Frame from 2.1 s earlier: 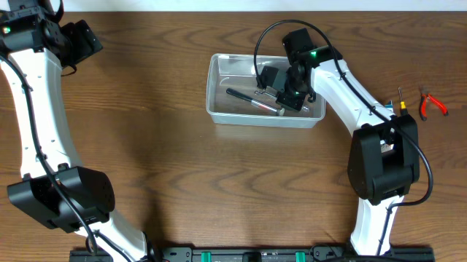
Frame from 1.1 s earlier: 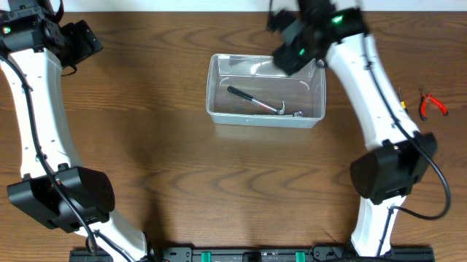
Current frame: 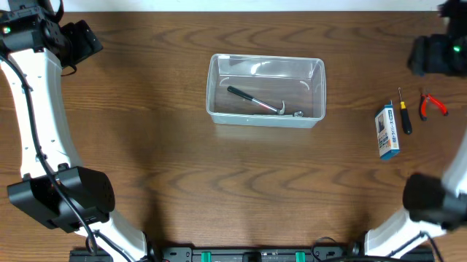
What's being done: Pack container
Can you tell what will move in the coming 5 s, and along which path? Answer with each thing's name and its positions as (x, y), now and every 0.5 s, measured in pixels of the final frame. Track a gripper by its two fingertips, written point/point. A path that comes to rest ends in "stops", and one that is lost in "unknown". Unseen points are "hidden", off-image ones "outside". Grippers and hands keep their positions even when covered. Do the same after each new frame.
blue and white box: (387, 131) (387, 131) (387, 131) (386, 131) (384, 131) (375, 104) (358, 34) (306, 40) (269, 68) (266, 92) (261, 98)
robot's right gripper: (412, 62)/(453, 63) (393, 102)/(430, 105) (376, 125)/(406, 127) (375, 132)/(396, 132) (376, 139)/(387, 139) (380, 136)/(385, 136) (369, 37)/(374, 36) (283, 46)/(286, 41) (275, 84)/(276, 79) (270, 99)/(271, 96) (267, 106)/(268, 103)

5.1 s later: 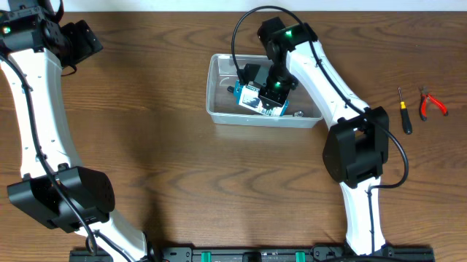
black and yellow screwdriver: (404, 113) (404, 113) (404, 113) (404, 113) (404, 113) (404, 113) (404, 113) (404, 113) (404, 113) (401, 112) (400, 97)
robot's right gripper: (266, 108)/(267, 104) (262, 120)/(269, 105) (263, 109)/(276, 90) (288, 82)/(320, 68) (384, 85)/(419, 86) (388, 116)/(416, 116) (385, 110)/(414, 106) (393, 113)/(421, 112) (389, 119)/(413, 119) (394, 120)/(406, 120) (397, 120)/(402, 120)

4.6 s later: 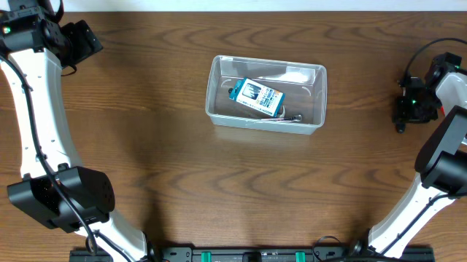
black and yellow screwdriver: (401, 111) (400, 93) (399, 76) (344, 73) (276, 73) (280, 92) (293, 98) stops
robot's right gripper: (395, 120)/(405, 121) (397, 120)/(402, 120) (397, 90)/(402, 90) (336, 41)/(340, 39) (274, 78)/(276, 74) (274, 110)/(279, 101) (273, 76)/(289, 58) (399, 62)/(429, 58) (426, 101)/(452, 104) (411, 116)/(433, 118) (417, 109)/(439, 110)

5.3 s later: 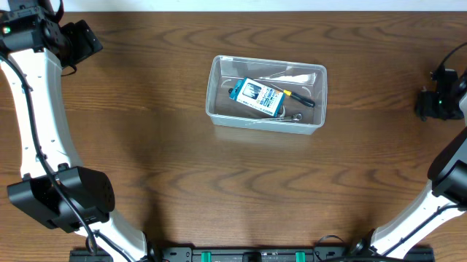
red-handled pliers: (432, 104) (432, 104) (432, 104) (431, 104) hidden hidden (297, 35) hidden (274, 103) stops
robot's right gripper: (417, 108)/(439, 110) (413, 107)/(434, 109) (414, 108)/(430, 109) (421, 111)/(422, 111) (421, 110)/(422, 110) (419, 60)/(419, 60) (334, 34)/(335, 33) (275, 69)/(276, 68) (275, 100)/(275, 100) (273, 119)/(279, 114) (256, 70)/(284, 49)

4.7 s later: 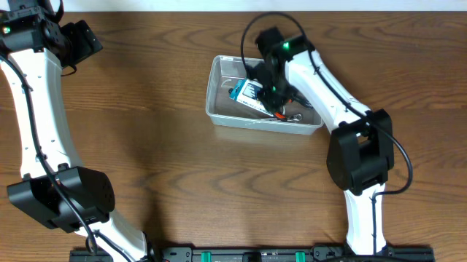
robot's right gripper: (267, 107)/(278, 97) (272, 42)/(307, 23) (285, 37)/(321, 21) (286, 38)/(322, 22) outside (392, 73)/(464, 60) (361, 128)/(410, 125) (344, 140)/(382, 140) (337, 144)/(373, 144) stops

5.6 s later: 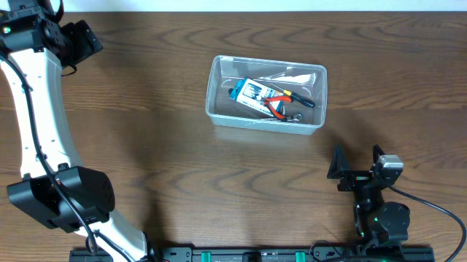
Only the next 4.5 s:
robot's left gripper: (55, 64)/(90, 44) (55, 64)/(90, 44) (55, 64)/(90, 44) outside/(48, 23) outside/(34, 116) (51, 145)/(89, 122) (98, 150)/(132, 136) (111, 154)/(143, 143) (117, 155)/(148, 145) (114, 153)/(153, 149)

